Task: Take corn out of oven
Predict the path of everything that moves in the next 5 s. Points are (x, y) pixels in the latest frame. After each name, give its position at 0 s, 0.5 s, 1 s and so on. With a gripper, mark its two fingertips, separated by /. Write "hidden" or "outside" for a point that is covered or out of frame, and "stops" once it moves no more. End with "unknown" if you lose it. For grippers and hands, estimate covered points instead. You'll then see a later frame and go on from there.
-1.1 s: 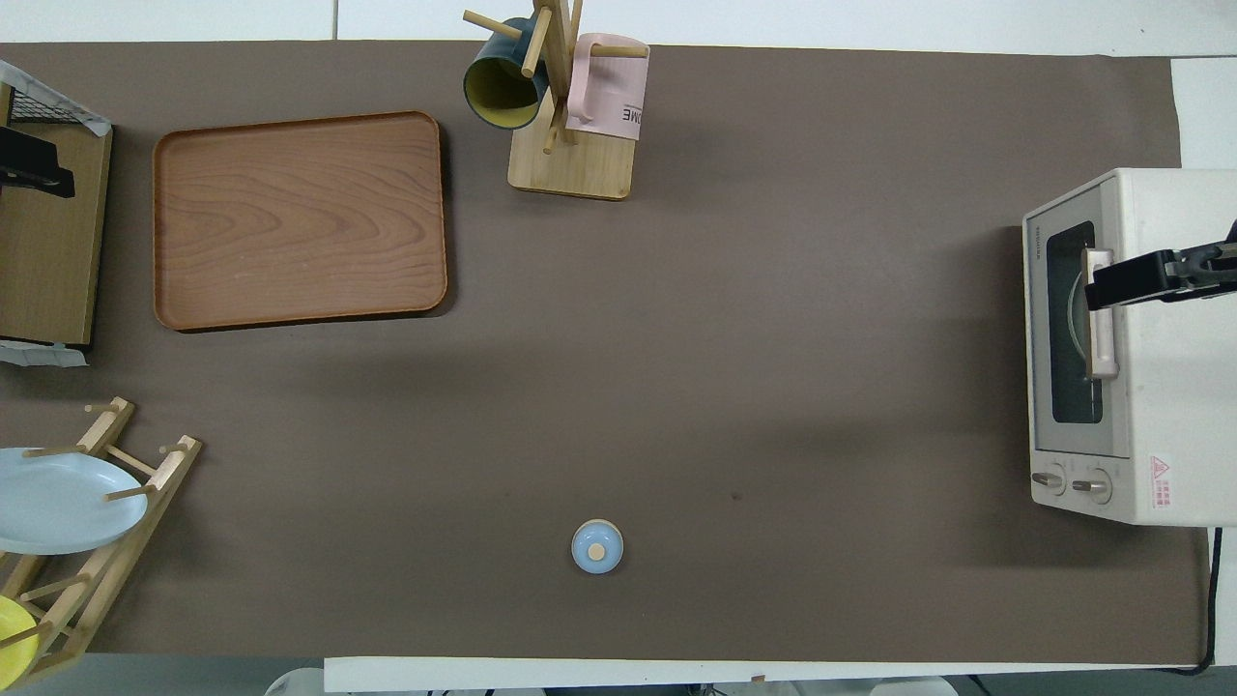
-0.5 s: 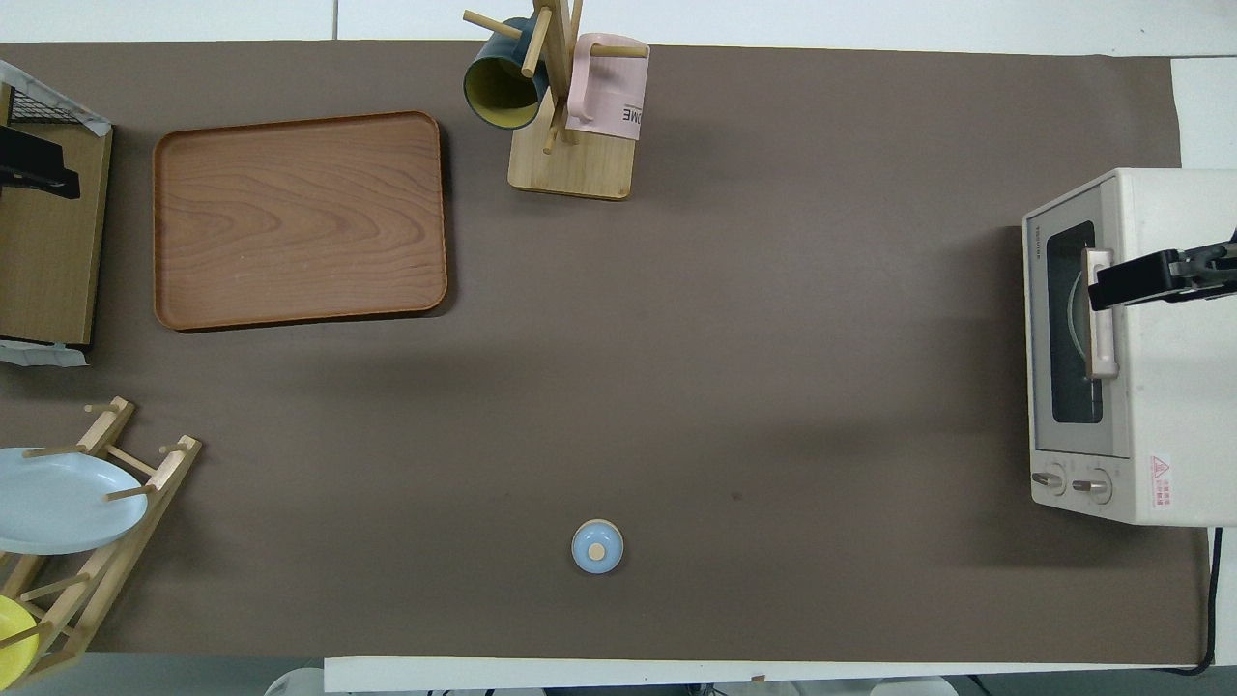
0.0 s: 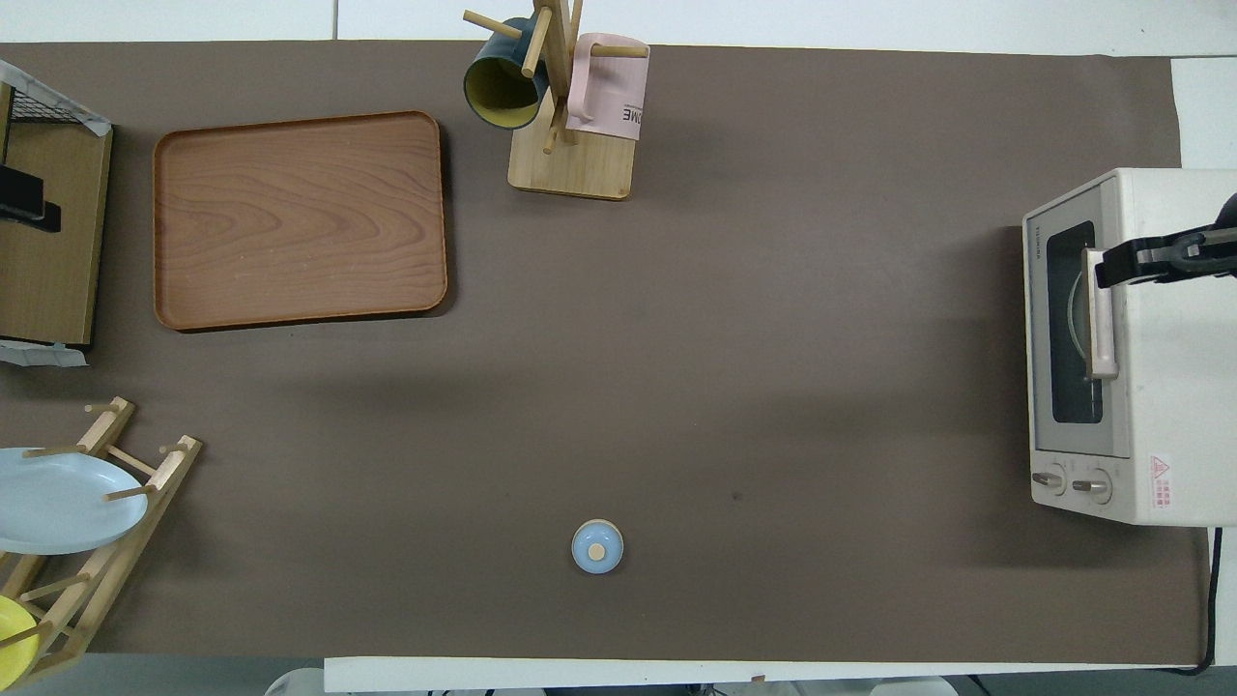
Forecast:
toaster oven door: (1075, 323) (1075, 323) (1075, 323) (1050, 324) (1006, 326) (977, 331) stops
pale green plate: (1121, 315) (1121, 315) (1121, 315) (1113, 315) (1098, 315) (1071, 315) (1061, 315) (1057, 316) hidden hidden (713, 309)
yellow corn cob: hidden hidden hidden hidden (1086, 323) (1061, 321) hidden (1046, 323) hidden hidden (742, 315)
robot's left gripper: (43, 219)/outside (71, 256)/outside (73, 264)/outside (63, 267)/outside stops
robot's right gripper: (1161, 271)/(1106, 276) (1095, 266)/(1094, 266) (1120, 280)/(1119, 280) (1102, 288)/(1101, 288) (960, 275)/(960, 275) (887, 269)/(887, 269) (895, 266)/(868, 263) (1001, 283)/(958, 275) (993, 293)/(955, 287) (962, 288)/(958, 288) (713, 289)/(711, 289)

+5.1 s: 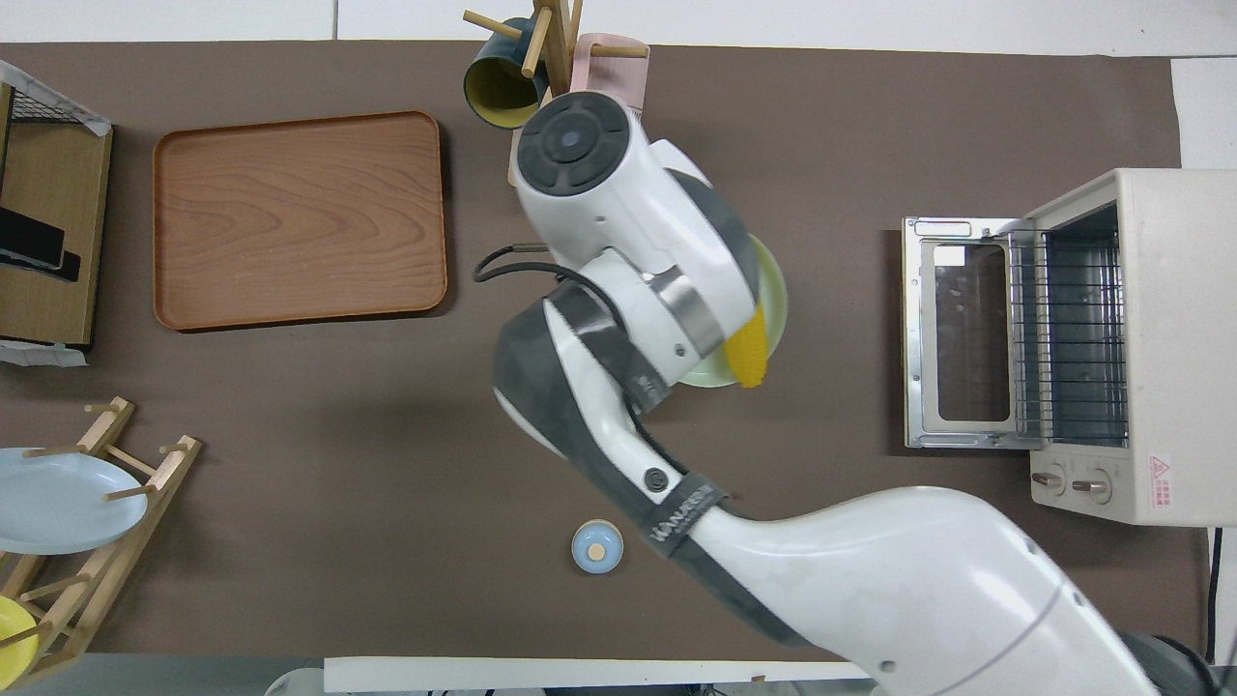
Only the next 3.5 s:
toaster oven door: (970, 333) (970, 333) (970, 333) (970, 333) (970, 333) (970, 333) (1034, 326) (1070, 323)
pale green plate: (713, 309) (584, 325) (584, 325) (584, 325) (584, 325) (581, 318) stops
yellow corn cob: (742, 315) (613, 331) hidden (572, 329) (576, 327) (573, 312) (444, 247) (338, 204)
robot's left gripper: (63, 268)/outside (68, 275)/outside (229, 292)/(132, 300) (567, 336)/(495, 352) (592, 302)/(547, 315) (588, 298)/(553, 308) (481, 232)/(446, 243) (329, 176)/(278, 187)
robot's right gripper: (637, 296)/(635, 296) (521, 312)/(517, 312) (625, 263)/(569, 256) (832, 277)/(830, 277) (880, 298)/(879, 299) (899, 303)/(898, 303) (988, 281)/(986, 282) (1091, 277)/(1060, 284)

